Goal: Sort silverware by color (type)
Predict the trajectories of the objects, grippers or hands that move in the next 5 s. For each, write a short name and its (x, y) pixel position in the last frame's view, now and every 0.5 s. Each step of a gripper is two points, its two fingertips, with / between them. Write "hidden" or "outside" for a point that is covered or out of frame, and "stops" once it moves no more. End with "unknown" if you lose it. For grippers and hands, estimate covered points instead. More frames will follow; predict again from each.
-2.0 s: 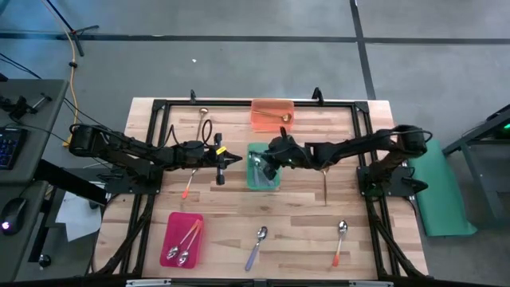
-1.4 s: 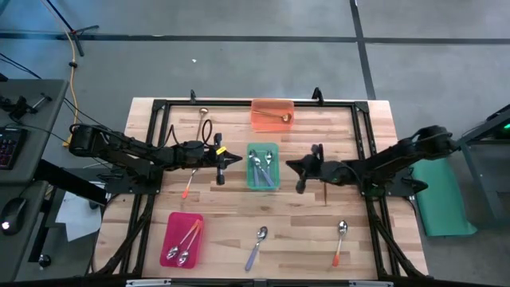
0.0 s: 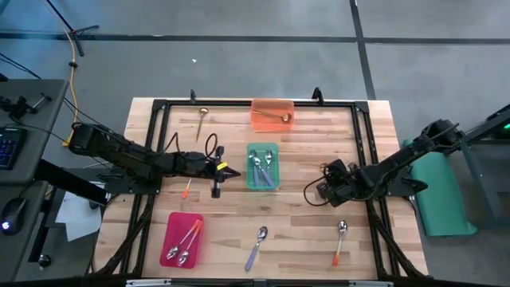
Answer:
gold spoon: (325, 185) hidden hidden hidden hidden hidden (273, 109) stops
robot's right gripper: (324, 176)/(325, 176) (323, 176)/(329, 174) (321, 175)/(323, 174) (314, 168)/(314, 168) (294, 128)/(294, 128) (271, 112)/(271, 112) (266, 105)/(266, 105) (266, 106)/(267, 104) (268, 102)/(268, 101) (279, 119)/(279, 119) (292, 140)/(292, 140)

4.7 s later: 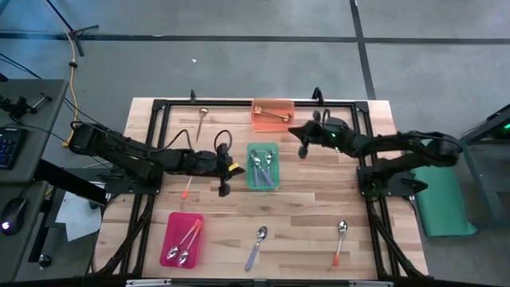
orange-handled spoon: (190, 180) (190, 180) (190, 180) (190, 180) (190, 180) (189, 176) (187, 195) (186, 217) (184, 238) stops
robot's left gripper: (245, 171)/(245, 171) (224, 165)/(224, 165) (204, 174)/(204, 174) (192, 173)/(192, 174) (192, 173)/(195, 176) (189, 175)/(190, 176) (202, 174)/(202, 174) (195, 205)/(195, 205) (182, 231)/(182, 231) (185, 234)/(186, 235) (194, 228)/(196, 231)
robot's right gripper: (287, 129)/(288, 129) (293, 146)/(293, 146) (293, 149)/(293, 149) (292, 148)/(292, 148) (292, 148)/(292, 148) (293, 149)/(293, 149) (293, 151)/(293, 151) stops

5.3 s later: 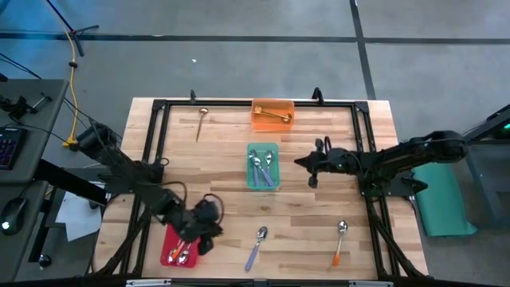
blue-handled spoon: (257, 248) (257, 248) (257, 248) (257, 248) (257, 248) (257, 248) (257, 248) hidden hidden hidden (272, 163)
robot's left gripper: (222, 231)/(222, 234) (242, 227)/(243, 231) (254, 235)/(257, 243) (252, 234)/(256, 241) (254, 238)/(258, 245) (251, 239)/(255, 247) (258, 238)/(261, 246) (250, 235)/(252, 243) (247, 231)/(247, 233) (253, 212)/(254, 213) (274, 159)/(275, 160)

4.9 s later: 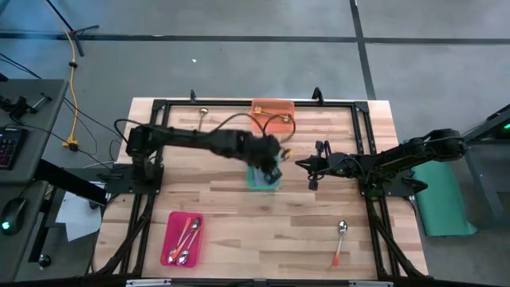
blue-handled spoon: (273, 163) (266, 163) (263, 167) stops
robot's left gripper: (273, 165)/(274, 166) (270, 159)/(271, 160) (264, 160)/(265, 161) (261, 159)/(264, 162) (250, 145)/(253, 150) (220, 130)/(224, 135) (201, 124)/(206, 128) (196, 124)/(200, 127) (196, 128)/(201, 130) (199, 130)/(201, 131) (200, 131)/(200, 131)

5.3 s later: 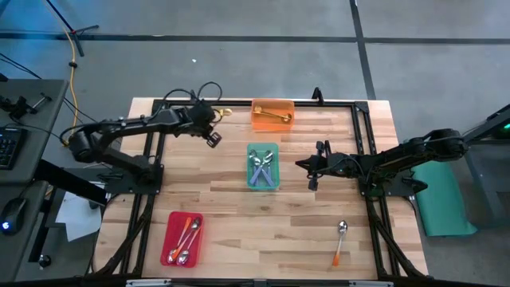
gold spoon: (215, 121) (232, 131) (249, 141) (260, 148) (260, 143) (262, 124) (266, 109) (269, 108) (271, 109) stops
robot's left gripper: (210, 128)/(210, 128) (244, 131)/(244, 131) (254, 147)/(254, 147) (259, 155)/(259, 155) (258, 152)/(258, 155) (250, 149)/(252, 153) (243, 150)/(244, 154) stops
robot's right gripper: (295, 163)/(295, 163) (289, 155)/(289, 155) (268, 148)/(269, 142) (257, 149)/(257, 143) (257, 147)/(257, 146) (260, 121)/(260, 121) (270, 106)/(270, 106) (270, 108)/(270, 108) (268, 110)/(268, 110) (268, 110)/(269, 107) (265, 108)/(265, 108)

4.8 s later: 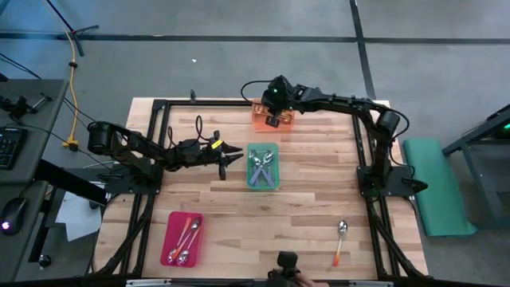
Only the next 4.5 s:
robot's left gripper: (243, 150)/(244, 155) (243, 151)/(244, 155) (241, 157)/(241, 158) (234, 162)/(234, 162) (230, 164)/(230, 164) (227, 166)/(227, 166) (227, 167)/(227, 167) (227, 171)/(227, 171) (228, 178)/(228, 180) (230, 180)/(229, 183)
robot's right gripper: (267, 106)/(268, 104) (273, 120)/(273, 120) (291, 141)/(292, 141) (305, 169)/(305, 169) (323, 193)/(323, 193) (335, 230)/(339, 227) (339, 236)/(345, 234) (329, 228)/(329, 228) (310, 218)/(310, 218) (316, 226)/(319, 222)

